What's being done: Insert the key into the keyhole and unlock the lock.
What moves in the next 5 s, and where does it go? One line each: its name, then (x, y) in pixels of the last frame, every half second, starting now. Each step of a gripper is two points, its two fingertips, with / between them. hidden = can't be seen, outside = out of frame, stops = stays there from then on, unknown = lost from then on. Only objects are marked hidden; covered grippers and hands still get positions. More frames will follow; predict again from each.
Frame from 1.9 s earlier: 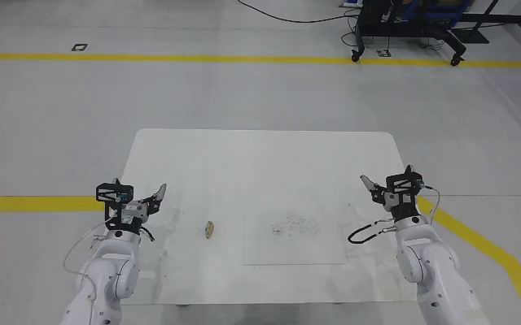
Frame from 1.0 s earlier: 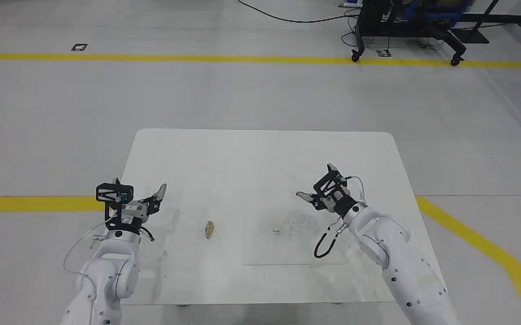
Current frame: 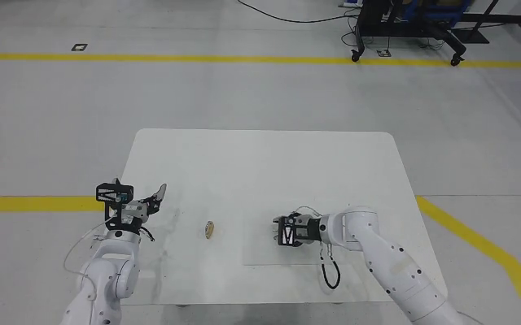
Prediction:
small metal key: (276, 231) (275, 226) (278, 223) (280, 220) (284, 218) (289, 217) (291, 214) (287, 206) (277, 200) (272, 195) (271, 195)
thin white sheet: (292, 230) (291, 229) (294, 228) (298, 228) (303, 228) (309, 230) stops
robot's left gripper: (118, 181)/(170, 187) (118, 181)/(170, 187) (118, 181)/(170, 187) (168, 169)/(216, 197) (228, 178)/(256, 219) (232, 178)/(258, 215) (217, 164)/(250, 202) (213, 164)/(239, 184) (236, 175)/(250, 203) (254, 188)/(257, 215) (262, 194)/(265, 207)
robot's right gripper: (275, 241)/(276, 219) (272, 228)/(272, 228) (276, 222)/(276, 222) (276, 220)/(276, 219) (281, 218)/(281, 217) (287, 215)/(288, 215) (289, 216)/(289, 215) (288, 205)/(288, 204) (277, 205)/(277, 204) (277, 187)/(277, 187) (271, 191)/(271, 190)

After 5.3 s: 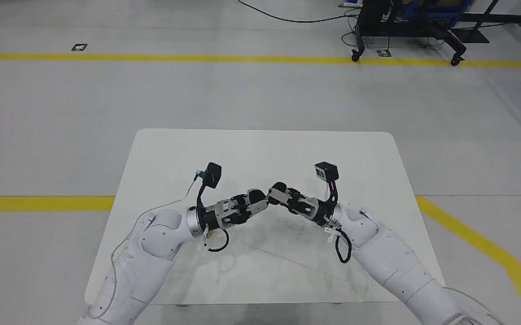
small metal key: (269, 194) (266, 193) (262, 190) (252, 183) (260, 196) (266, 201) (266, 201) (288, 191) (309, 181) stops
robot's left gripper: (267, 198)/(268, 205) (263, 193)/(263, 193) (258, 189)/(258, 189) (245, 178)/(245, 178) (262, 201)/(262, 201) (263, 199)/(263, 200) (263, 199)/(263, 199) (260, 191)/(265, 202) (251, 185)/(263, 214) (172, 210)/(214, 245) (176, 225)/(217, 253)
robot's right gripper: (269, 191)/(269, 191) (267, 191)/(267, 191) (266, 195)/(264, 191) (279, 204)/(266, 189) (271, 211)/(270, 190) (270, 204)/(269, 196) (267, 203)/(267, 198) (274, 198)/(274, 198) (311, 182)/(311, 182) stops

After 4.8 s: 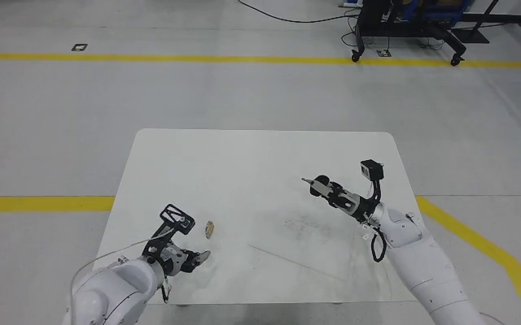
small metal key: (309, 181) (309, 181) (309, 181) (309, 181) (309, 181) (309, 181) (308, 181) (280, 169) (262, 167) (285, 163) (282, 154)
brass padlock: (209, 230) (209, 230) (209, 230) (210, 230) (214, 224) (225, 211) (238, 196) (250, 197) (247, 192) (255, 180) (256, 174)
robot's left gripper: (170, 228)/(213, 258) (194, 220)/(219, 239) (201, 223)/(218, 235) (204, 222)/(215, 230) (211, 226)/(212, 227) (220, 212)/(220, 213) (236, 188)/(237, 188) (256, 186)/(256, 186) (253, 180)/(253, 180) (259, 170)/(259, 170) (260, 167)/(260, 166)
robot's right gripper: (311, 182)/(311, 182) (311, 182)/(311, 182) (311, 182)/(311, 182) (311, 182)/(311, 182) (311, 182)/(311, 182) (311, 182)/(311, 182) (311, 182)/(311, 182) (286, 165)/(286, 165) (265, 167)/(265, 167) (287, 166)/(287, 166) (285, 158)/(285, 157)

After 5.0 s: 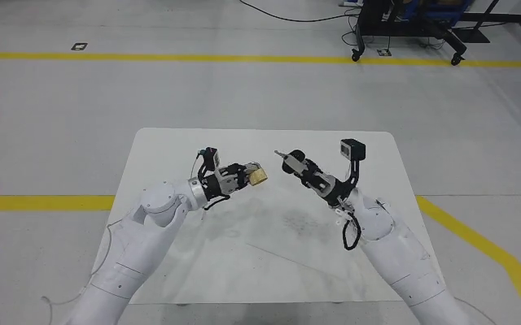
small metal key: (282, 154) (283, 164) (284, 174) (281, 180) (278, 187) (275, 191) (277, 188) (277, 186) (275, 185) (276, 189) (278, 190)
brass padlock: (256, 174) (261, 174) (267, 174) (267, 176) (268, 178) (268, 180) stops
robot's left gripper: (260, 167)/(260, 166) (273, 168)/(273, 168) (271, 167)/(271, 167) (269, 167)/(269, 167) (271, 172)/(271, 172) (272, 174)/(272, 174) (272, 174)/(272, 174) (272, 175)/(272, 174) (271, 173)/(272, 173) (273, 175)/(273, 175) (275, 177)/(275, 177)
robot's right gripper: (285, 158)/(285, 157) (282, 174)/(283, 174) (281, 174)/(281, 173) (277, 189)/(277, 189) (277, 193)/(277, 193) (276, 193)/(276, 193) (278, 188)/(278, 188) (275, 188)/(275, 188) (272, 186)/(272, 186) (276, 193)/(276, 193) (277, 193)/(277, 193)

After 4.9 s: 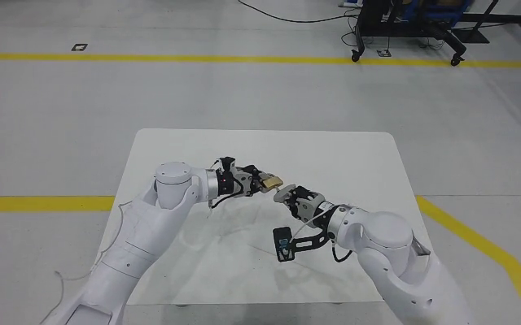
brass padlock: (270, 181) (270, 181) (272, 181) (274, 182) (276, 185) (277, 188) stops
robot's left gripper: (275, 177)/(275, 177) (275, 177)/(275, 177) (276, 178)/(276, 177) (276, 177)/(276, 177) (279, 182)/(279, 181) (281, 186)/(281, 185) stops
robot's right gripper: (277, 193)/(277, 193) (277, 194)/(277, 194) (276, 193)/(276, 192) (281, 191)/(281, 190) (284, 194)/(284, 194) (286, 194)/(286, 194) (285, 193)/(285, 192) (284, 193)/(284, 192) (287, 193)/(287, 192) (286, 192)/(286, 192) (288, 200)/(286, 182)

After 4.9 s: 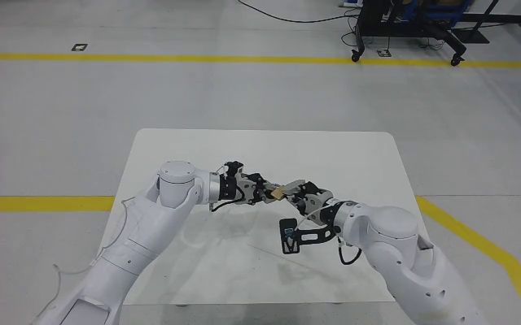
small metal key: (282, 195) (283, 193) (278, 175) (268, 175) (271, 186) (274, 193) (271, 197) (265, 185) (262, 174) stops
brass padlock: (276, 192) (275, 188) (267, 171) (256, 171) (261, 179) (264, 185) (264, 189) (259, 176) (255, 165) stops
robot's left gripper: (280, 189)/(280, 188) (279, 186)/(279, 186) (269, 168)/(269, 168) (259, 167)/(259, 167) (261, 173)/(261, 173) (266, 180)/(266, 180) (268, 184)/(268, 184) (264, 170)/(264, 170) (261, 162)/(261, 162) (258, 154)/(257, 154) (258, 155)/(258, 155)
robot's right gripper: (288, 201)/(286, 182) (290, 204)/(288, 181) (290, 227)/(295, 172) (280, 257)/(283, 193) (268, 224)/(268, 220) (272, 214)/(272, 213) (275, 200)/(275, 199) (273, 194)/(273, 191) (282, 218)/(278, 165) (259, 189)/(277, 153) (260, 182)/(272, 161)

